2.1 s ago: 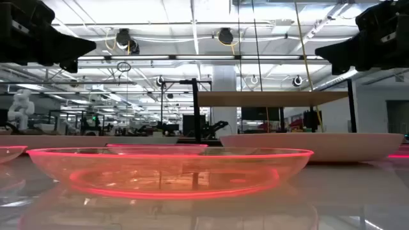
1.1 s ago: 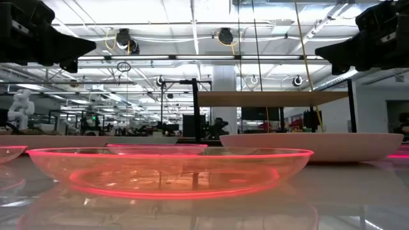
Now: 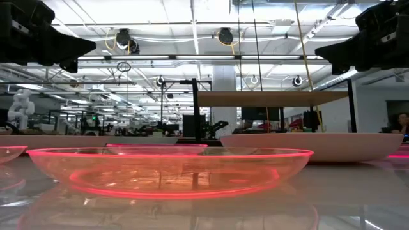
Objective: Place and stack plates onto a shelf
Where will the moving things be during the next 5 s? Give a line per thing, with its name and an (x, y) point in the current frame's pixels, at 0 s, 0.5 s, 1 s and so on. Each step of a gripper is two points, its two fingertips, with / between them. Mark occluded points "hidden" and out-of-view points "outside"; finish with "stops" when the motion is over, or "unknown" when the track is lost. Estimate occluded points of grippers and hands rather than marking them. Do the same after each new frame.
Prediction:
robot's left gripper: (95, 46)/(95, 46) (95, 46)/(95, 46) (95, 45)/(95, 45) (95, 46)/(95, 46) (95, 46)/(95, 46) (95, 46)/(95, 46) (96, 39)/(96, 39) outside outside (126, 1)/(126, 1) (136, 45)/(136, 45)
robot's right gripper: (318, 54)/(318, 54) (318, 55)/(318, 55) (318, 57)/(318, 57) (317, 27)/(317, 27) outside outside outside (293, 11)/(293, 11) (306, 53)/(306, 53) (318, 92)/(318, 92) (320, 109)/(317, 112)

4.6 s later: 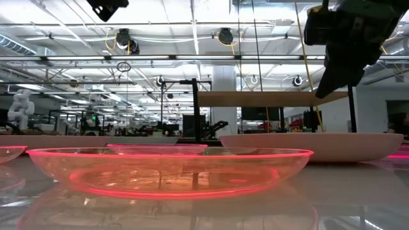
pale pink plate: (312, 146) (312, 146) (312, 145) (313, 143) (326, 143) (351, 148) (332, 128) (280, 68) (254, 48) (245, 48) (255, 64)
robot's left gripper: (128, 7)/(128, 7) (136, 51)/(136, 51) (141, 53)/(141, 53) (151, 43)/(151, 43) (159, 35)/(159, 35) (160, 37)/(160, 37) (160, 37)/(160, 37) (160, 37)/(160, 37) (162, 34)/(162, 34) (168, 34)/(168, 34) (172, 45)/(172, 45)
robot's right gripper: (319, 95)/(319, 95) (319, 109)/(315, 113) (313, 124)/(309, 126) (318, 134)/(315, 137) (321, 143)/(319, 144) (315, 142)/(315, 142) (292, 112)/(292, 112) (272, 70)/(272, 70) (257, 29)/(257, 29) (263, 37)/(263, 37) (269, 54)/(269, 54)

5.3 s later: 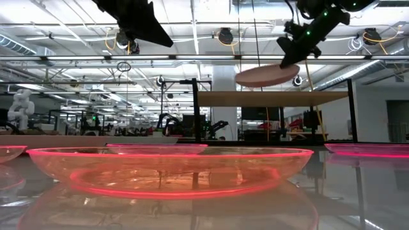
pale pink plate: (267, 75) (281, 84) (287, 88) stops
translucent magenta plate: (157, 151) (157, 151) (157, 151) (157, 151) (157, 151) (157, 151) (157, 151) (157, 151) (155, 151) (166, 116) (189, 69)
robot's left gripper: (172, 45)/(172, 45) (172, 45)/(172, 45) (172, 45)/(172, 45) (171, 47)/(171, 47) (170, 44)/(170, 44) (151, 69)/(142, 69) (130, 130)/(111, 137) (134, 149)/(118, 160) (129, 152)/(129, 152) (141, 117)/(141, 118) (167, 63)/(167, 63)
robot's right gripper: (283, 66)/(283, 66) (298, 76)/(298, 76) (302, 83)/(302, 83) (299, 77)/(304, 76) (298, 45)/(300, 50) (303, 44)/(301, 52) (306, 44)/(302, 52) (305, 41)/(300, 50) (306, 39)/(301, 48) (308, 32)/(303, 42) (317, 43)/(310, 52)

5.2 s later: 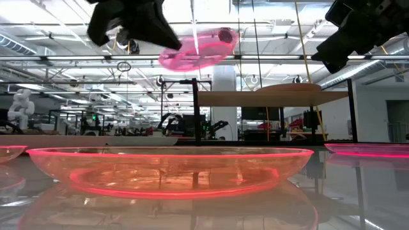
translucent magenta plate: (199, 50) (213, 20) (223, 25) (230, 54) (229, 77) (229, 86) hidden hidden hidden hidden hidden
robot's left gripper: (182, 44)/(182, 44) outside (217, 12)/(217, 12) (230, 54)/(230, 54) (230, 80)/(230, 80) (226, 85)/(226, 85) (222, 75)/(223, 78) (206, 54)/(206, 53) (175, 50)/(173, 47) (164, 47)/(160, 43) (161, 39)/(156, 34)
robot's right gripper: (318, 47)/(312, 55) (318, 48)/(313, 54) (318, 48)/(313, 54) (318, 49)/(313, 54) (318, 49)/(313, 54) (318, 49)/(313, 54) (318, 49)/(313, 55) (316, 52)/(312, 58) (325, 43)/(321, 53) outside outside

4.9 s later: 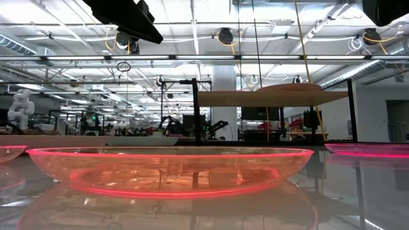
beige plate: hidden hidden hidden hidden (357, 24) (329, 23) (294, 21) (259, 19) (267, 34) (275, 49) (282, 65)
robot's left gripper: (160, 40)/(155, 35) (167, 31)/(162, 26) (167, 31)/(162, 26) (167, 31)/(162, 26) (167, 31)/(162, 26) (168, 29)/(163, 25) (171, 24)/(167, 19) (172, 23)/(168, 18) stops
robot's right gripper: outside outside outside outside (342, 63)/(342, 63) (296, 44)/(296, 44) (280, 35)/(280, 35) (286, 28)/(286, 28) (300, 22)/(300, 22) (301, 46)/(301, 46) (307, 56)/(307, 56)

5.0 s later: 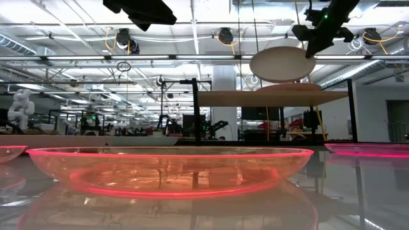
beige plate: (282, 65) (284, 71) (289, 84) stops
robot's left gripper: (174, 21)/(169, 15) (174, 20)/(169, 15) (174, 21)/(169, 15) (174, 20)/(169, 15) (175, 22)/(170, 16) (168, 34)/(164, 28) (128, 69)/(123, 65) (72, 61)/(54, 57) (43, 67)/(9, 69) (54, 103)/(14, 115) (65, 131)/(31, 145)
robot's right gripper: (307, 56)/(307, 56) (307, 62)/(307, 62) (306, 62)/(308, 62) (300, 51)/(303, 52) (294, 50)/(296, 52) (288, 35)/(288, 36) (303, 31)/(303, 32) (311, 27)/(311, 28) stops

